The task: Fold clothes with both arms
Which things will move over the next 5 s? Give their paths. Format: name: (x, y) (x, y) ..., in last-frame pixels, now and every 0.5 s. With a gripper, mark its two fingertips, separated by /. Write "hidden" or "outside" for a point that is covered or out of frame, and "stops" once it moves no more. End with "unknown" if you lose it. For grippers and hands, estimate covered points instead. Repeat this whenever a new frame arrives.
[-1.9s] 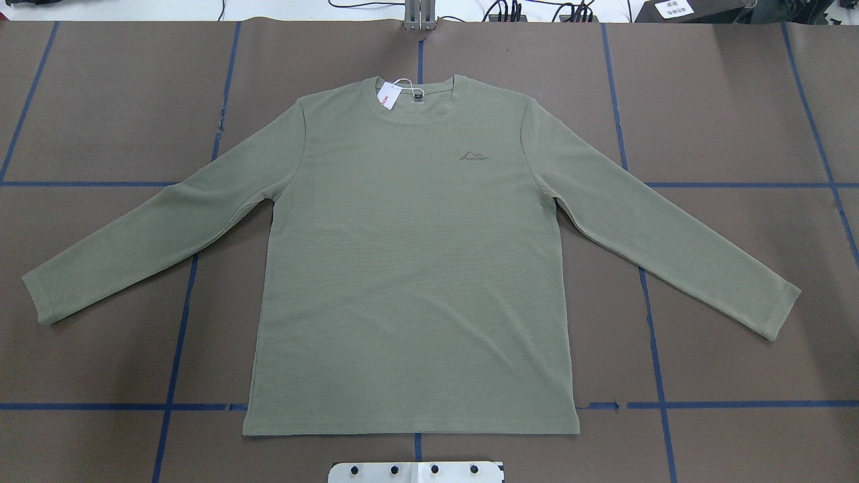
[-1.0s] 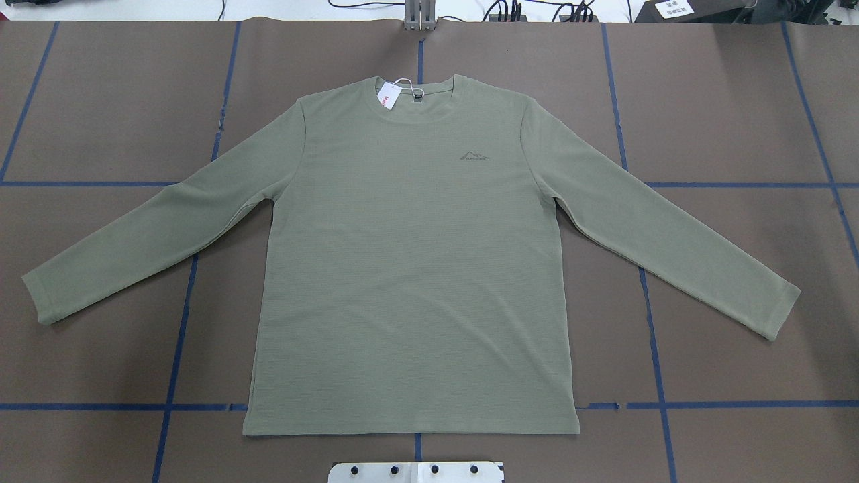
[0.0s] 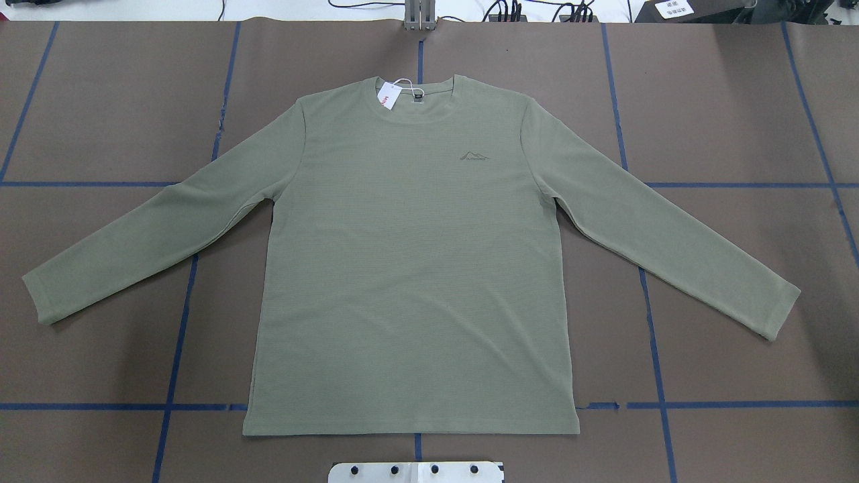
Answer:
green long-sleeved shirt: (413, 256) (413, 256) (413, 256) (413, 256) (413, 256) (413, 256) (413, 256) (413, 256) (411, 255) (399, 254) (395, 256)
robot's right gripper: outside (817, 237)/(858, 235) (789, 277)/(822, 275) (778, 288)/(807, 285) (778, 290)/(805, 287) (777, 290)/(803, 287) (784, 289)/(792, 288) (774, 278)/(776, 278) (737, 241)/(738, 241) (635, 161)/(636, 161) (478, 90)/(480, 90)

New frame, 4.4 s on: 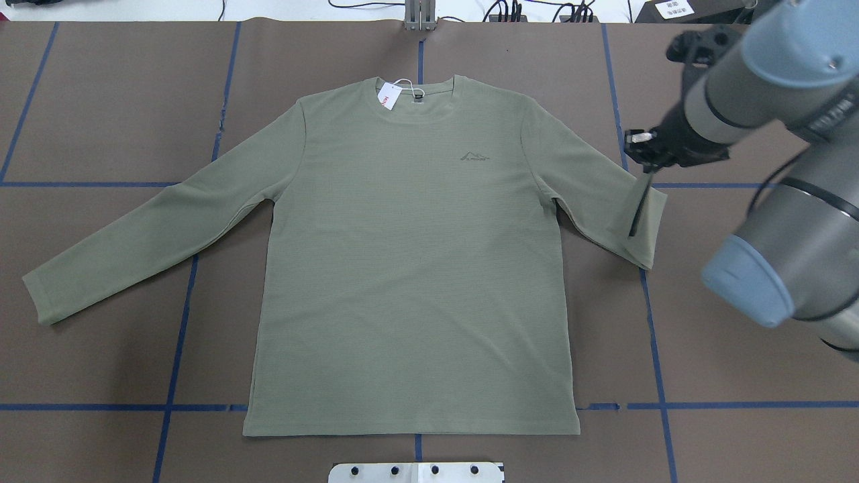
robot's left gripper: outside outside outside outside outside outside outside outside outside outside/(6, 284) (20, 286)/(53, 319)
robot's right gripper: (647, 169)/(649, 169) (496, 95)/(498, 95) (361, 112)/(363, 112) (304, 153)/(305, 154) (299, 153)/(301, 153) (278, 143)/(307, 146) (272, 111)/(327, 119) (380, 75)/(439, 79) (558, 68)/(616, 62) (697, 96)/(753, 85) (717, 103)/(773, 91)

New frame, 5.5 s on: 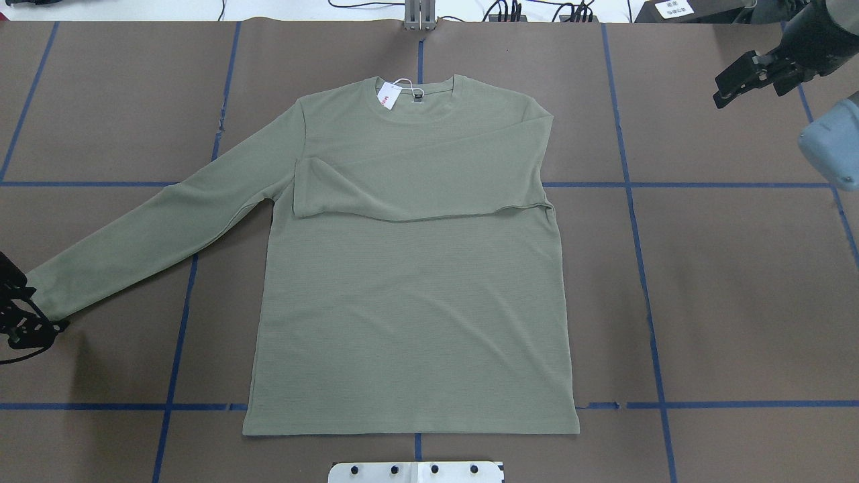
green long-sleeved shirt: (388, 260) (389, 260) (389, 260) (394, 259) (401, 258) (410, 259) (413, 262) stops
robot's left gripper: (32, 295)/(64, 328) (45, 306)/(58, 319) (52, 303)/(53, 304) (77, 229)/(78, 230) (197, 123)/(199, 123) (354, 71)/(356, 71) (470, 125)/(471, 125) (513, 182)/(514, 182) (530, 200)/(532, 200) (511, 193)/(552, 205) (403, 153)/(451, 169)
robot's right gripper: (718, 104)/(774, 92) (719, 104)/(775, 92) (722, 107)/(778, 96) (746, 125)/(802, 113) (760, 129)/(817, 117) (762, 129)/(818, 117) (762, 128)/(819, 117) (762, 128)/(819, 117) (762, 128)/(819, 117) (747, 123)/(801, 109) (652, 121)/(702, 106)

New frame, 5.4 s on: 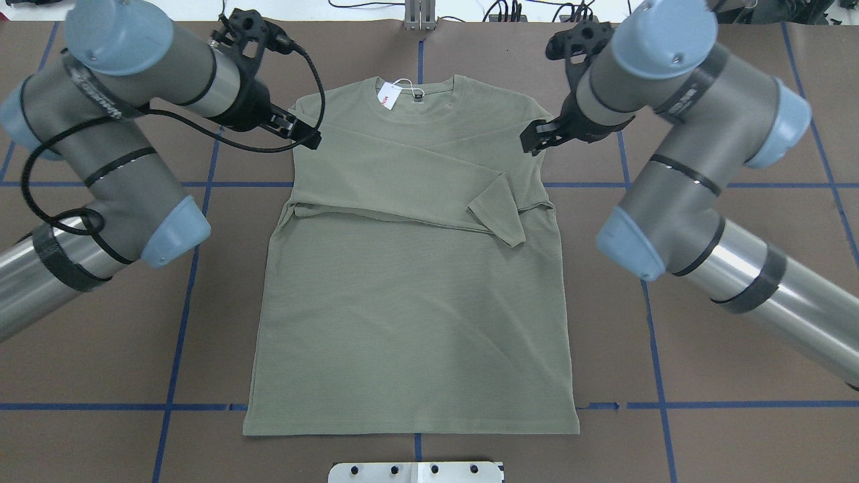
robot's left gripper: (272, 120)/(315, 142) (232, 118)/(271, 143) (226, 123)/(264, 148) (225, 124)/(263, 149) (225, 125)/(263, 150) (226, 126)/(264, 150) (229, 126)/(268, 148) (230, 126)/(269, 148) (232, 127)/(273, 146) (225, 186)/(272, 194) (221, 281)/(265, 278)
robot's right gripper: (532, 151)/(583, 139) (456, 186)/(499, 176) (457, 206)/(490, 197) (463, 210)/(488, 203) (475, 207)/(478, 206) (494, 193)/(495, 193) (539, 183)/(539, 183) (549, 183)/(551, 182) (530, 187)/(561, 175) (526, 225)/(579, 222) (527, 302)/(577, 312)

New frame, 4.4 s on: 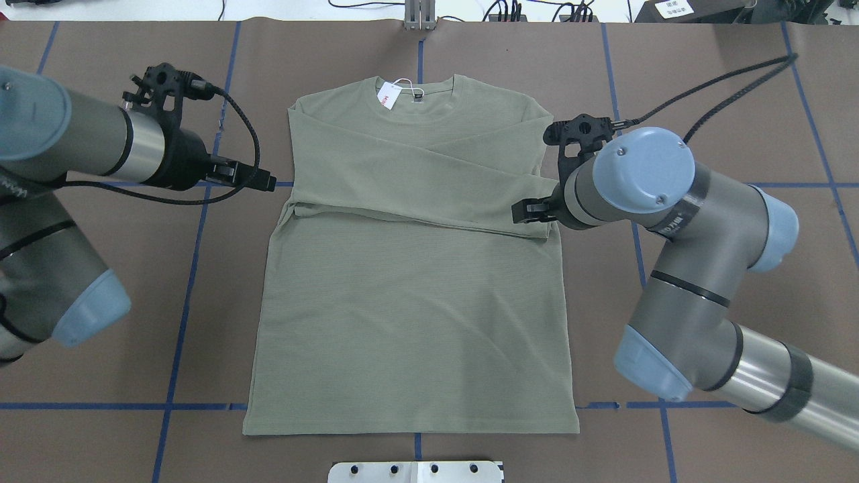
robot's left gripper: (227, 176)/(273, 186) (220, 270)/(265, 268) (236, 374)/(272, 365) (236, 422)/(268, 414) (239, 432)/(267, 425) (243, 433)/(269, 426) (253, 433)/(271, 428) (266, 428)/(268, 427) (277, 427)/(278, 427) stops
robot's right gripper: (526, 219)/(579, 214) (524, 292)/(575, 301) (553, 363)/(597, 377) (555, 374)/(596, 389) (554, 375)/(596, 390) (553, 376)/(596, 391) (553, 376)/(596, 391) (551, 385)/(592, 402) (551, 403)/(589, 421) (556, 408)/(592, 424) (558, 409)/(588, 423)

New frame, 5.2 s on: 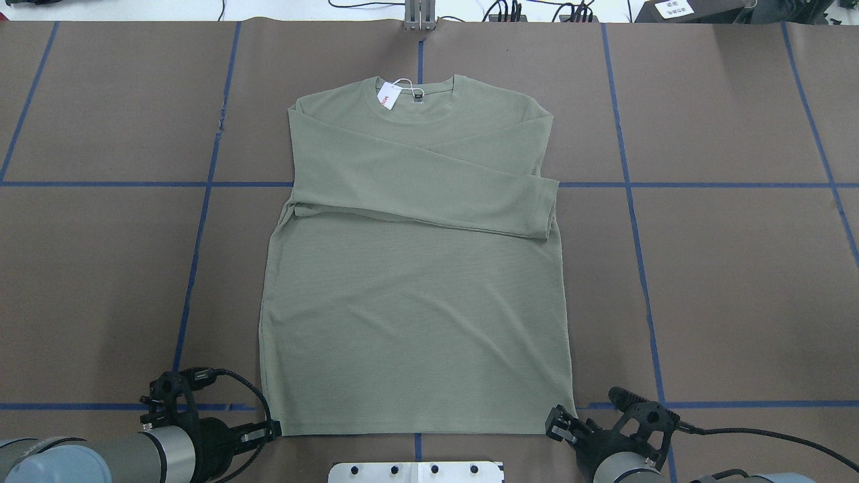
green long-sleeved shirt: (416, 264) (416, 264) (417, 264) (422, 285) (417, 319) (416, 278) (414, 244) (413, 233) stops
robot's left gripper: (279, 428)/(281, 428) (280, 428)/(281, 428) (282, 427)/(283, 427) (260, 454)/(262, 454) (251, 431)/(252, 431) (289, 291)/(290, 290) (254, 184)/(256, 184) (270, 150)/(271, 150) (275, 157)/(276, 156) (281, 166)/(282, 166) (269, 165)/(294, 165)
robot's right gripper: (556, 410)/(585, 423) (562, 415)/(566, 416) (577, 411)/(578, 411) (614, 430)/(614, 430) (616, 404)/(616, 405) (565, 281)/(565, 281) (557, 202)/(557, 202) (550, 150)/(550, 150) (545, 136)/(545, 136) (552, 136)/(552, 136) (541, 134)/(557, 136)

